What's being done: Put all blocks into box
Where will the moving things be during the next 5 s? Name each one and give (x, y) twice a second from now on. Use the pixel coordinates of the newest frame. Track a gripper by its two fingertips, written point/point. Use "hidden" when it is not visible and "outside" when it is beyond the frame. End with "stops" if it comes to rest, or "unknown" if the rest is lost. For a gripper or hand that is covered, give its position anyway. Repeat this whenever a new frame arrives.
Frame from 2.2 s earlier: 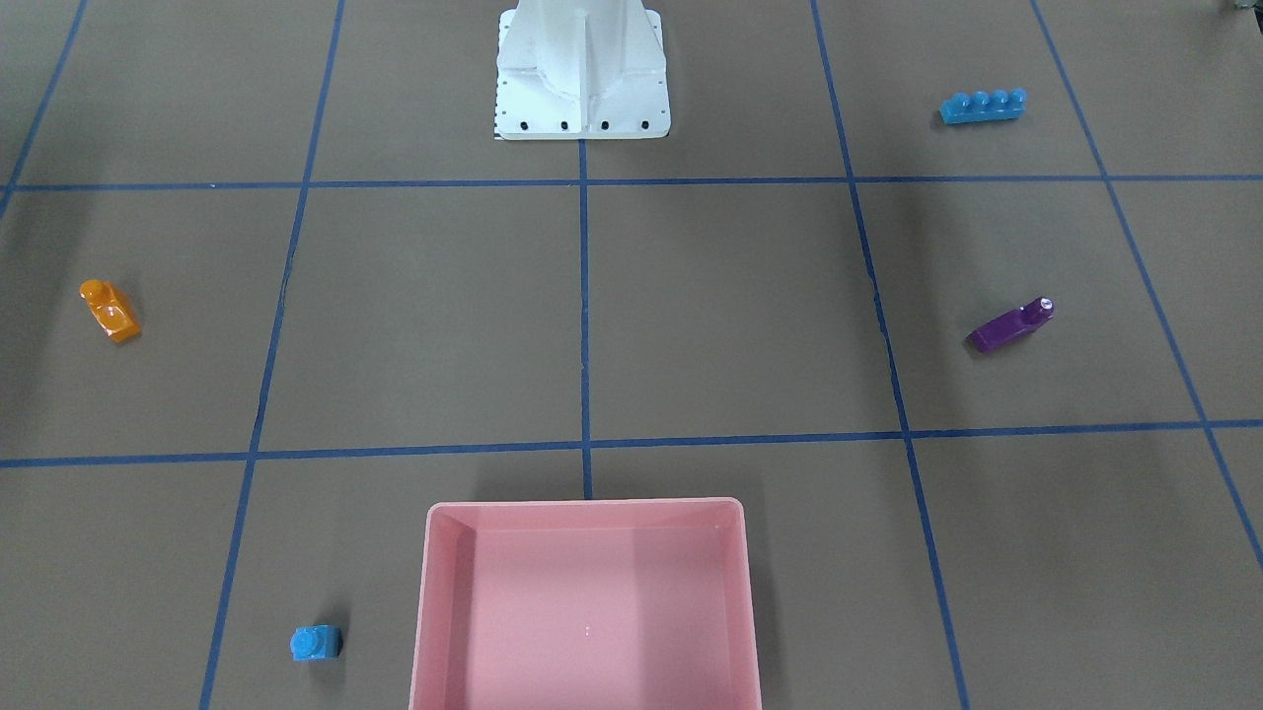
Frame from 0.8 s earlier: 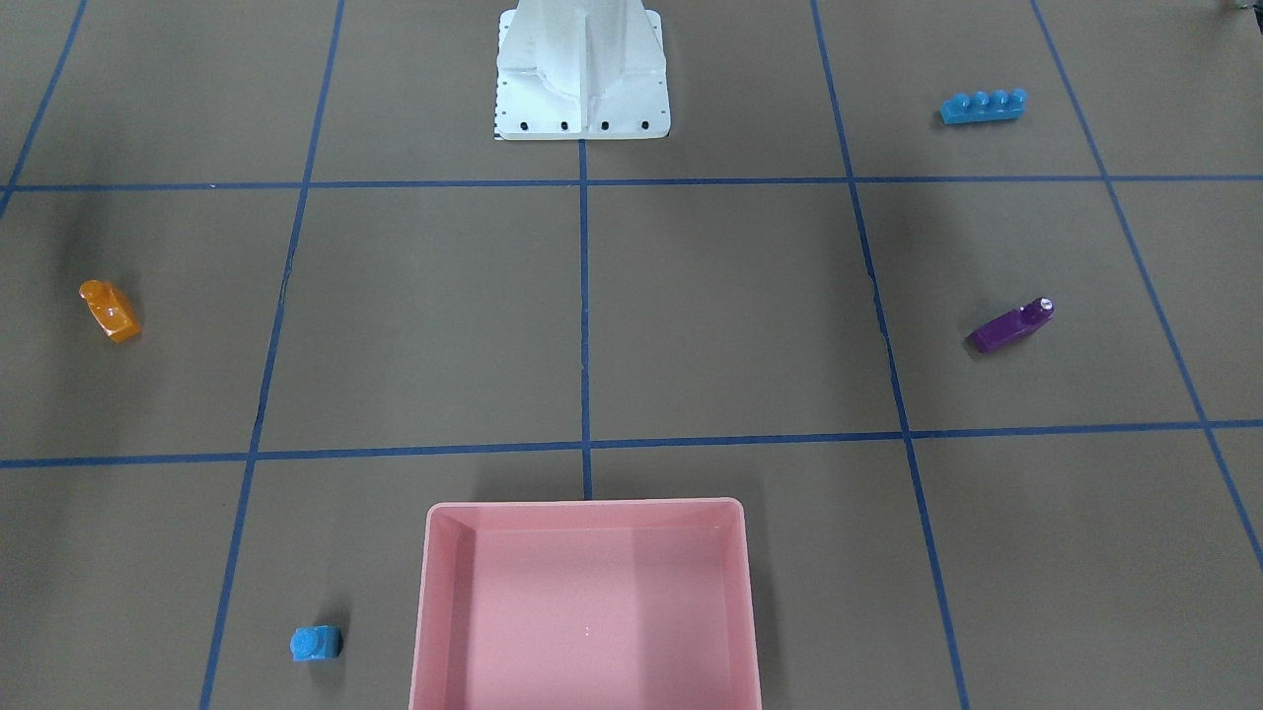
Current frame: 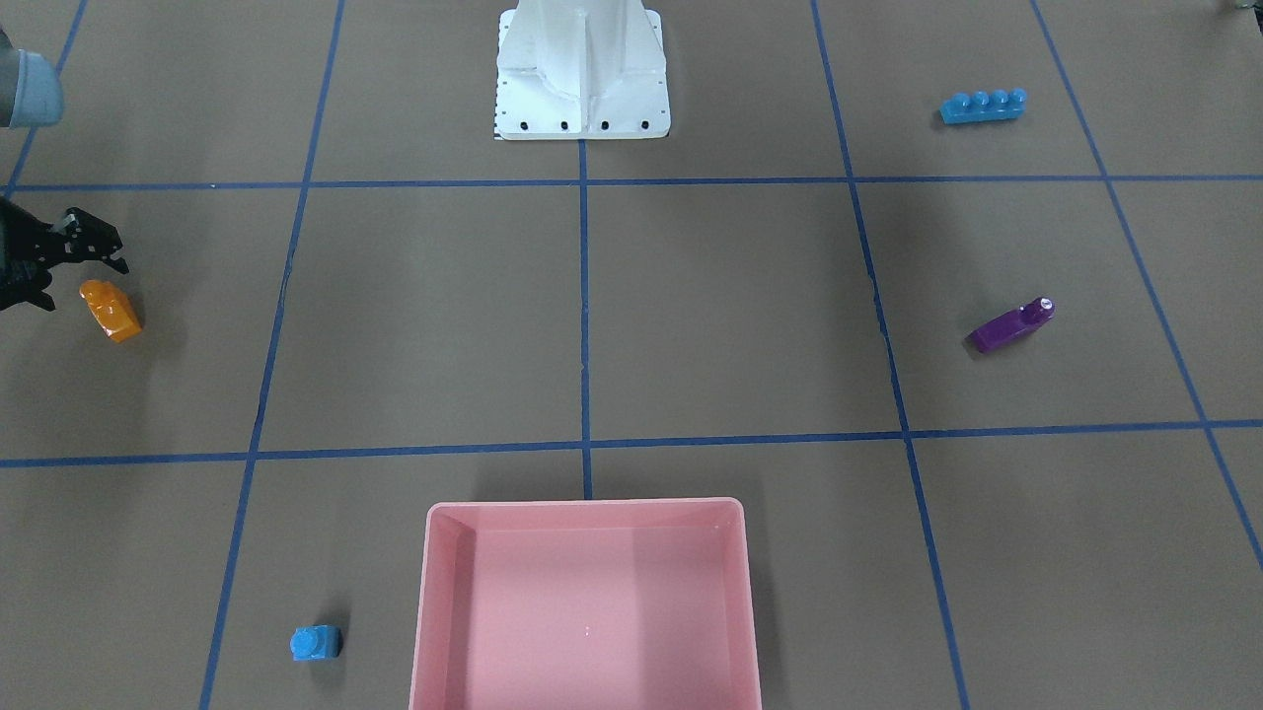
orange block: (111, 310) (111, 310) (109, 310) (92, 315) (75, 319) (72, 326) (196, 379) (305, 434) (354, 478) (404, 522) (454, 565)
robot's left gripper: outside outside outside outside outside/(1187, 276) (1179, 308)/(1108, 269) (1116, 314)/(1053, 272) (1073, 323)/(1016, 280) (1063, 339)/(1008, 297) (1048, 337)/(996, 296) (1042, 336)/(999, 302)
robot's right gripper: (121, 270)/(53, 304) (134, 278)/(70, 309) (134, 293)/(98, 311) (87, 303)/(61, 314) (53, 296)/(24, 306) (99, 309)/(66, 316) (248, 356)/(215, 353) (337, 417)/(302, 411) (377, 474)/(342, 468) (430, 511)/(397, 507) (475, 538)/(441, 535)

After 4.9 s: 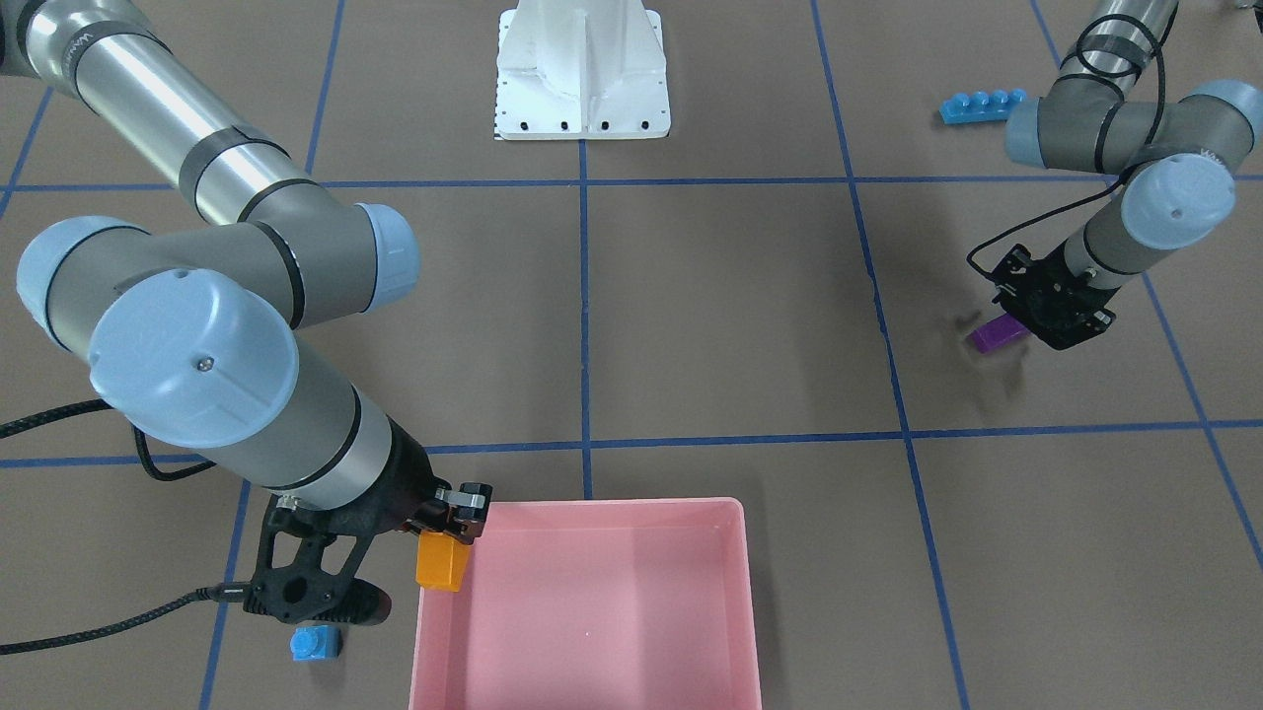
orange block: (444, 558) (498, 596) (547, 634) (556, 663) stops
purple block: (1010, 325) (1008, 323) (1006, 320) (997, 300) (905, 380) (814, 460) (722, 540) (713, 554) (704, 568) (698, 590) (697, 630)
small blue block: (314, 643) (314, 643) (314, 643) hidden hidden hidden (314, 643) (314, 643) (314, 643) (305, 652) (285, 680)
robot's left gripper: (1043, 336)/(997, 300) (1031, 326)/(1010, 311) (1025, 312)/(1003, 297) (1010, 287)/(983, 275) (924, 304)/(894, 301) (794, 412)/(761, 417) (721, 495)/(686, 503) (695, 532)/(660, 542) (694, 534)/(659, 543) (696, 541)/(661, 550) (697, 587)/(664, 597)
robot's right gripper: (470, 533)/(436, 531) (504, 554)/(470, 552) (539, 566)/(454, 563) (474, 554)/(365, 556) (320, 504)/(211, 529) (278, 562)/(176, 584) (325, 600)/(233, 616) (343, 608)/(261, 621) (346, 618)/(272, 629) (330, 631)/(286, 638) (300, 670)/(264, 675)

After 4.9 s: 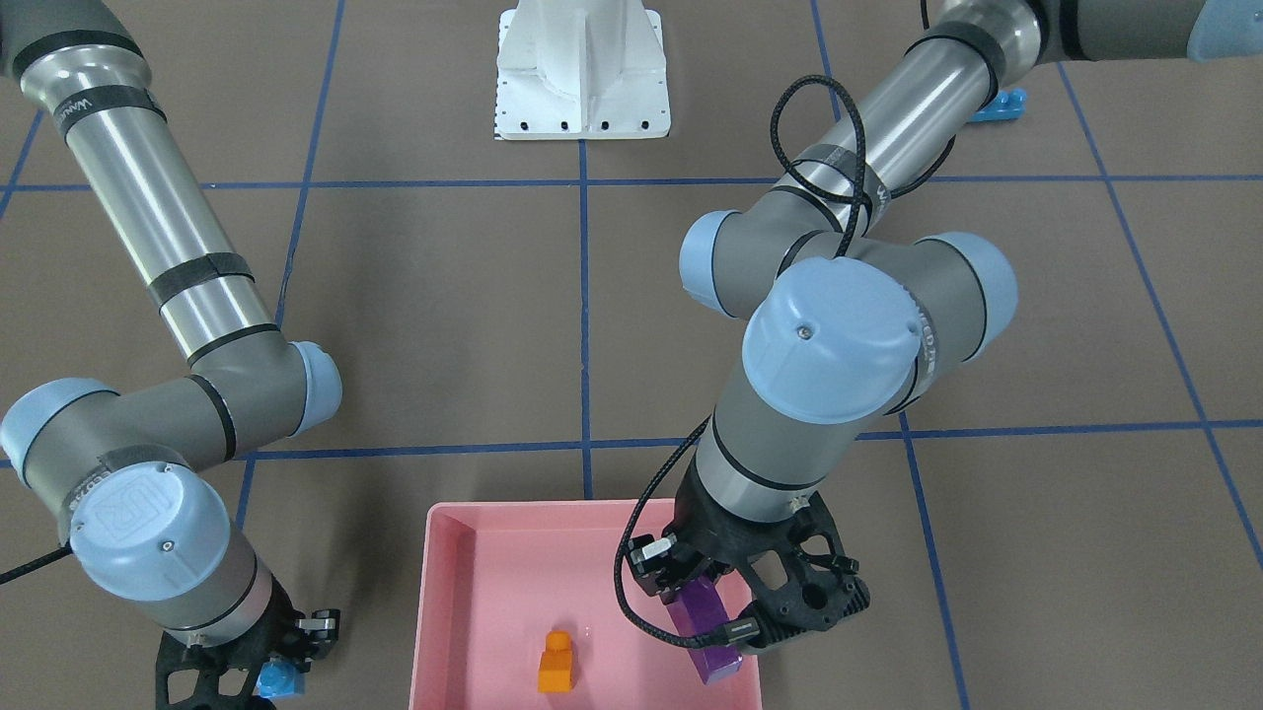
purple block: (703, 625) (672, 651) (653, 667) stops
small blue block: (280, 678) (308, 687) (364, 676) (449, 636) (481, 605) (501, 586) hidden hidden (501, 586) stops
robot's left gripper: (699, 580)/(665, 590) (689, 581)/(629, 597) (795, 490)/(695, 496) (986, 321)/(891, 304) (1082, 219)/(998, 192) (1124, 161)/(1054, 125) (1106, 142)/(1046, 105) (1062, 119)/(1009, 87) (1025, 104)/(977, 73) (1027, 98)/(982, 65) (1017, 97)/(974, 65)
robot's right gripper: (306, 661)/(271, 666) (305, 688)/(267, 693) (396, 653)/(357, 656) (496, 622)/(460, 625) (557, 613)/(510, 613) (594, 618)/(497, 612) (576, 632)/(475, 626) (508, 625)/(405, 618) (391, 511)/(276, 506) (224, 390)/(102, 395) (92, 337)/outside

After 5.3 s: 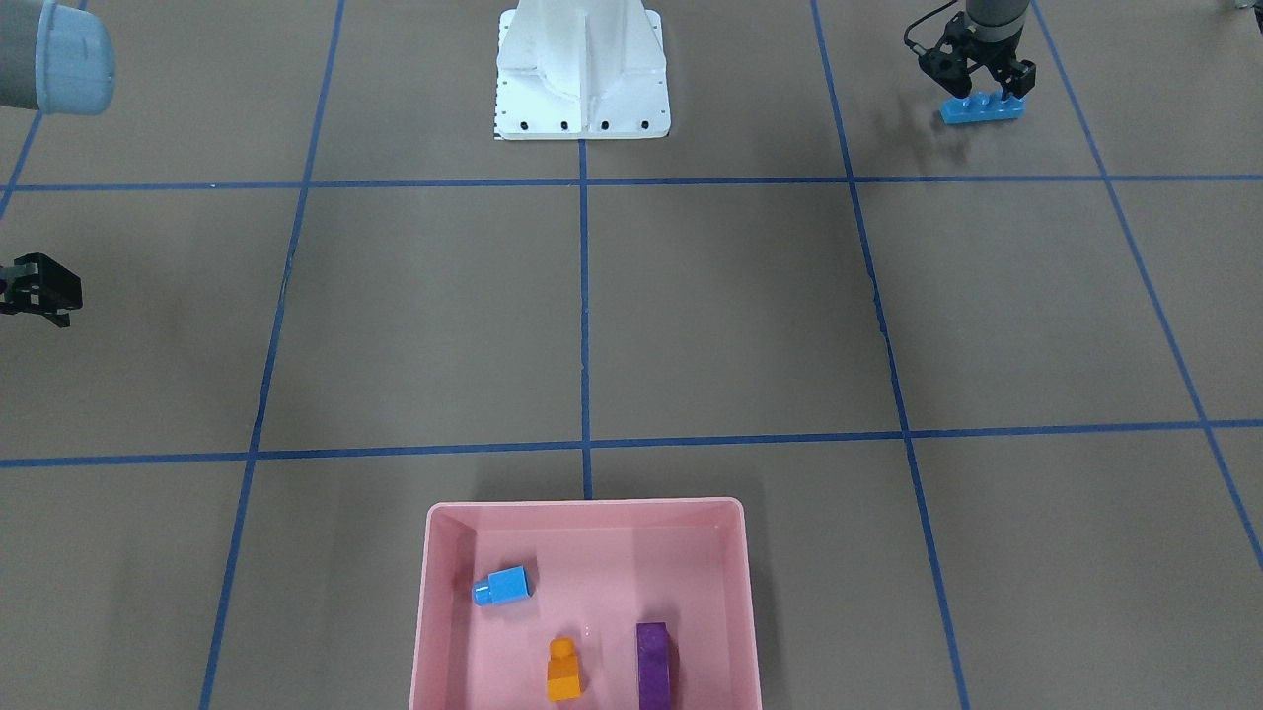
long blue block: (983, 106) (972, 98) (962, 90) (952, 78) (940, 66) (921, 55) (877, 116) (832, 178) (784, 242) (732, 312) (692, 410)
robot's left gripper: (1004, 99)/(963, 67) (998, 103)/(960, 73) (989, 103)/(957, 78) (968, 95)/(951, 85) (951, 65)/(933, 55) (930, 53)/(910, 43) (914, 102)/(893, 93) (875, 175)/(849, 167) (779, 270)/(749, 263) (746, 322)/(715, 315) (678, 432)/(644, 429)
robot's right gripper: (61, 319)/outside (43, 314)/outside (40, 314)/outside (32, 314)/outside outside outside outside outside outside outside outside

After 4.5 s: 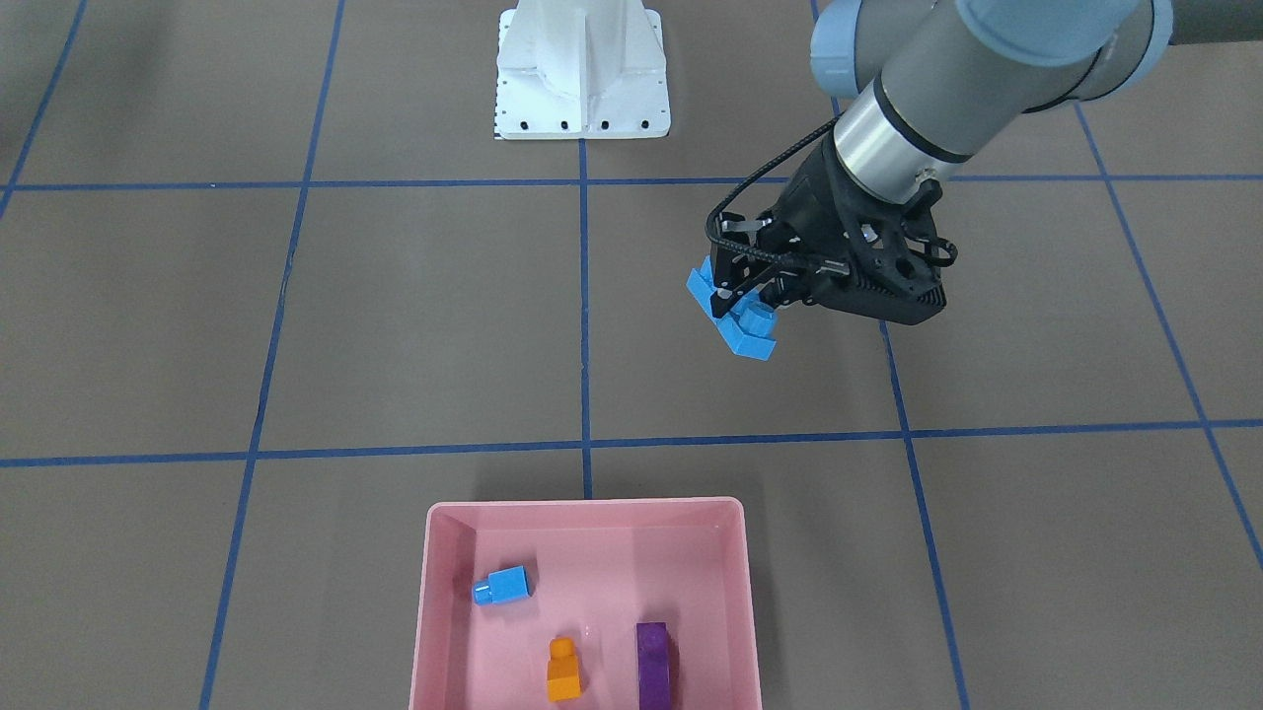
long blue block: (732, 312) (692, 410) (652, 508) (612, 605) (597, 600) (583, 594) (568, 588) stops
green block: hidden hidden hidden hidden hidden hidden hidden hidden (389, 526) (459, 584) (500, 626)
robot's left gripper: (746, 322)/(715, 315) (678, 432)/(644, 429) (648, 546)/(612, 547) (628, 599)/(593, 603) (630, 566)/(551, 571) (729, 523)/(636, 535) (928, 439)/(836, 441) (1097, 374)/(1006, 369) (1193, 335)/(1099, 328) (1226, 322)/(1132, 315) (1252, 319)/(1157, 307)
robot's right gripper: outside outside outside outside outside outside outside (223, 456)/(183, 457) (418, 558)/(381, 556) (490, 605)/(454, 604) (542, 610)/(466, 612)

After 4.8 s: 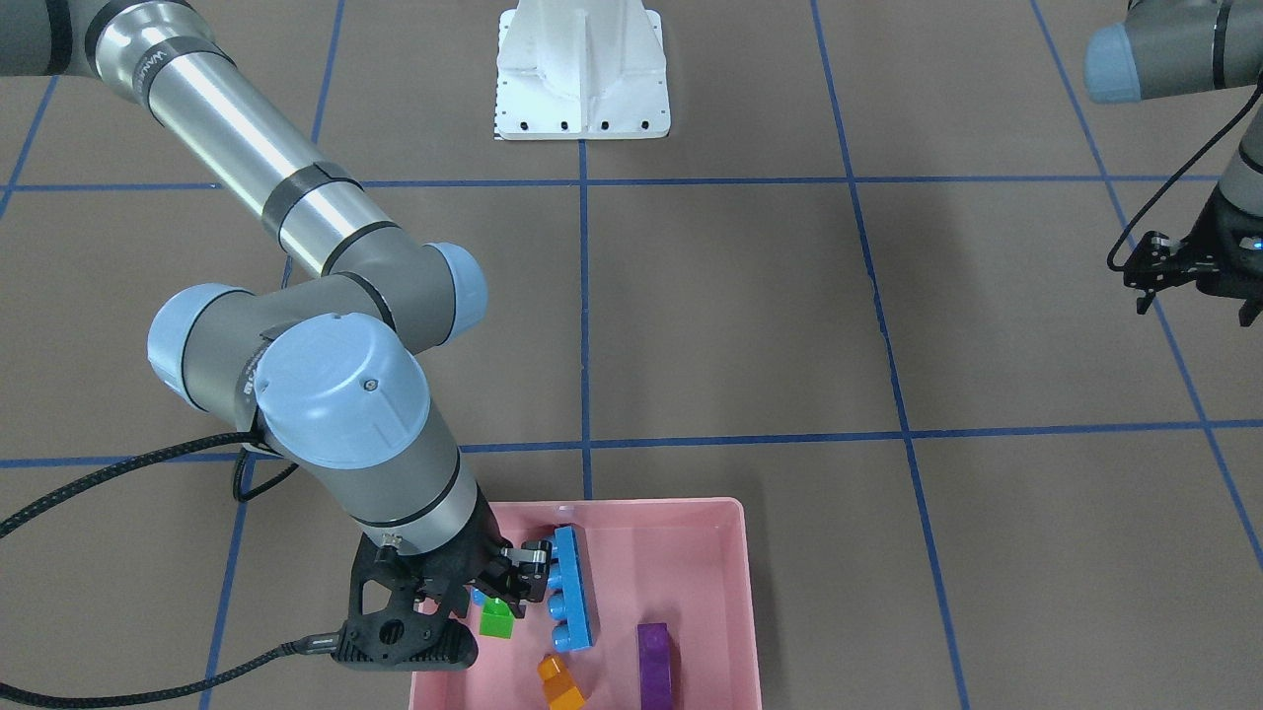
green block: (497, 615) (503, 638) (509, 662) (513, 678) stops
robot's left gripper: (1239, 323)/(1144, 311) outside/(1184, 303) outside/(1219, 293) outside/(1242, 269) outside/(1261, 238) outside outside outside outside outside outside
robot's right gripper: (514, 609)/(470, 609) (535, 606)/(428, 608) (305, 547)/(178, 569) outside outside outside outside outside outside stops

